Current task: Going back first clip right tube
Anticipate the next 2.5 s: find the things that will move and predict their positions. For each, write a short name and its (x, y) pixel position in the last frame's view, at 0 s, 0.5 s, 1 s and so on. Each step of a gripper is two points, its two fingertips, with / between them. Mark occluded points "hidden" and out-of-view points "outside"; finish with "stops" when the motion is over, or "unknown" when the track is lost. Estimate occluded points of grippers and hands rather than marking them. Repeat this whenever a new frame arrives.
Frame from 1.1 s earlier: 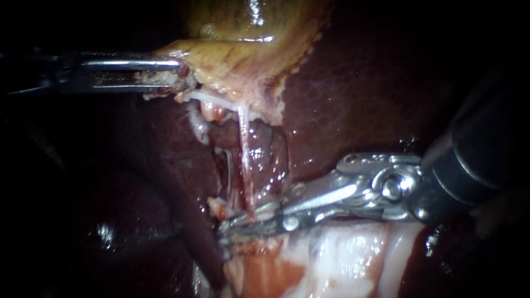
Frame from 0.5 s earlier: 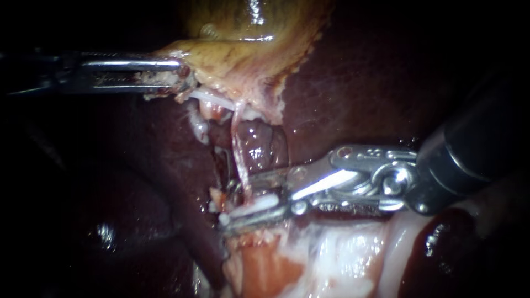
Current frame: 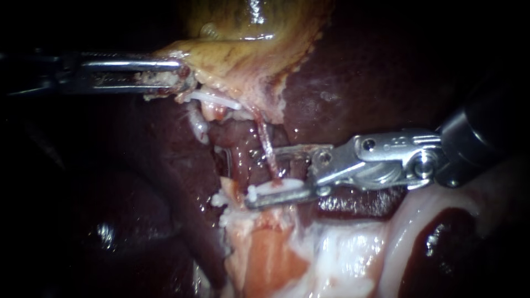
white surgical clip: (275, 188) (308, 204) (264, 210) (262, 211) (263, 213) (265, 216)
thin red tissue tube: (265, 145) (281, 149) (255, 155) (254, 155) (257, 157) (264, 162)
left gripper: (190, 69)/(192, 84) (190, 69)/(192, 84) (190, 69)/(192, 84) (190, 69)/(192, 84) (195, 74)/(197, 89) (210, 83)/(211, 98)
right gripper: (267, 156)/(248, 204) (282, 168)/(280, 222) (296, 174)/(299, 227) (312, 159)/(315, 213) (329, 138)/(326, 193) (330, 140)/(328, 194)

